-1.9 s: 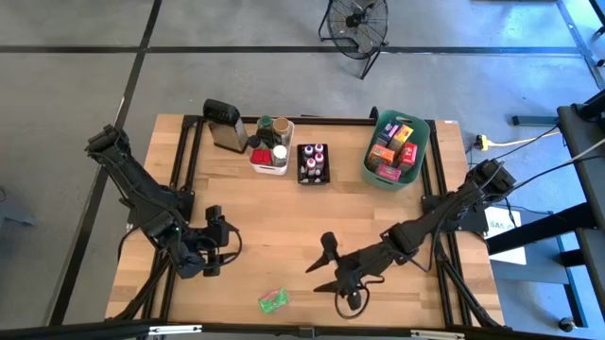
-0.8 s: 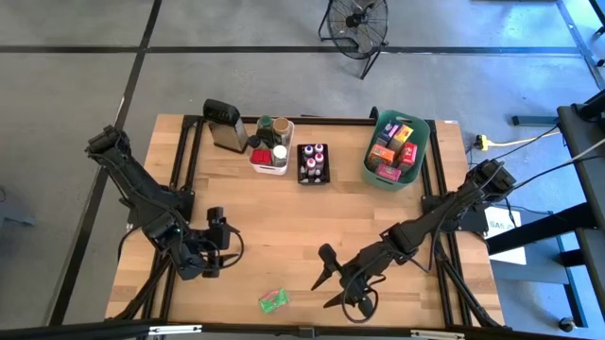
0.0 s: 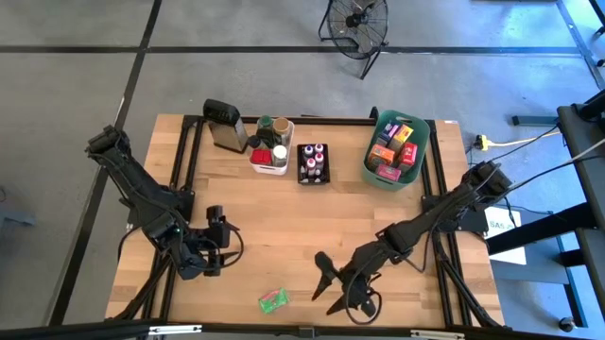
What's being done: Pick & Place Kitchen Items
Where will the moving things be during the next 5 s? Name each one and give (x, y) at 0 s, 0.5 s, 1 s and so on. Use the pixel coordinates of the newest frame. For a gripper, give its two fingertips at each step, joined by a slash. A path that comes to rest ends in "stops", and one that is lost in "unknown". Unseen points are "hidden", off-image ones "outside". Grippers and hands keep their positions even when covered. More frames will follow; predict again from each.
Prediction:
robot's left gripper: (240, 231)/(239, 252) (241, 228)/(240, 249) (239, 238)/(240, 258) (241, 254)/(240, 274) (249, 276)/(248, 296) stops
robot's right gripper: (326, 314)/(313, 300) (300, 316)/(289, 301) (285, 304)/(279, 286) (284, 294)/(279, 277) (286, 295)/(280, 278) (291, 299)/(285, 282) (288, 301)/(282, 284) (294, 316)/(285, 295) (289, 301)/(282, 279) (290, 302)/(283, 280) (288, 298)/(282, 275)

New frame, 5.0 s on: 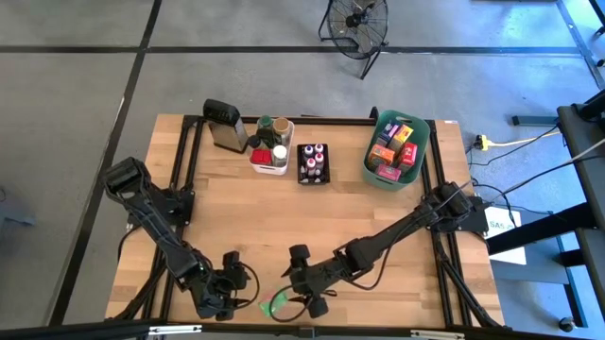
small green box: (273, 302) (272, 301) (272, 301) (272, 301) (273, 301) (274, 302) (276, 304) (284, 297) (326, 237) (365, 180) (393, 148)
robot's left gripper: (250, 280)/(249, 301) (251, 279)/(250, 299) (252, 278)/(250, 298) (252, 278)/(250, 298) (257, 272)/(256, 292) (260, 268)/(260, 288) (260, 267)/(260, 287) (259, 270)/(258, 290) stops
robot's right gripper: (288, 298)/(282, 275) (288, 299)/(281, 277) (286, 300)/(279, 278) (283, 303)/(274, 281) (282, 303)/(273, 282) (284, 307)/(273, 287) (283, 306)/(275, 293) (290, 302)/(286, 295) (327, 246)/(327, 238) (373, 183)/(377, 175) (397, 154)/(403, 148)

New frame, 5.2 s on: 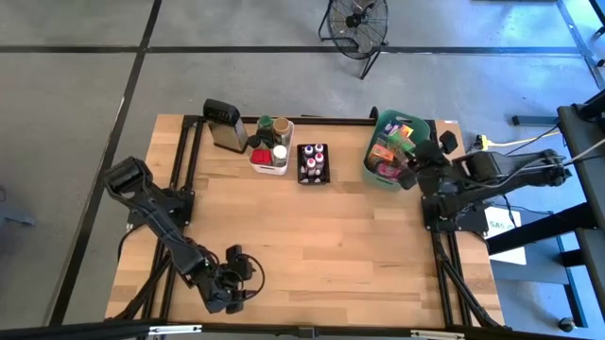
small green box: (402, 142) (396, 138) (395, 134) (394, 131) (395, 134) (392, 138) stops
robot's left gripper: (255, 272)/(257, 291) (259, 266)/(262, 285) (258, 268)/(261, 287) (258, 268)/(261, 287) (257, 269)/(260, 288) (257, 270)/(259, 289) (257, 269)/(259, 288) (257, 269)/(259, 288) (272, 258)/(273, 278) (264, 203)/(264, 217) (250, 196)/(250, 197)
robot's right gripper: (403, 150)/(409, 145) (397, 145)/(402, 141) (389, 144)/(394, 139) (393, 138)/(398, 134) (399, 142)/(405, 138) (394, 149)/(399, 145) (394, 150)/(401, 146) (392, 151)/(407, 142) (380, 160)/(389, 145) (383, 175)/(383, 172) (366, 187)/(366, 187)

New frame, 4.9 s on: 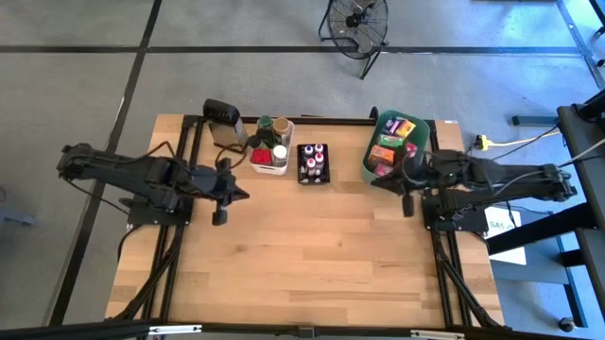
robot's left gripper: (249, 196)/(249, 197) (246, 192)/(246, 192) (247, 190)/(247, 190) (247, 185)/(247, 185) (245, 181)/(245, 181) stops
robot's right gripper: (372, 183)/(372, 183) (358, 196)/(358, 196) (359, 195)/(359, 195) (362, 209)/(362, 209) (372, 209)/(372, 209) (382, 205)/(382, 205) stops

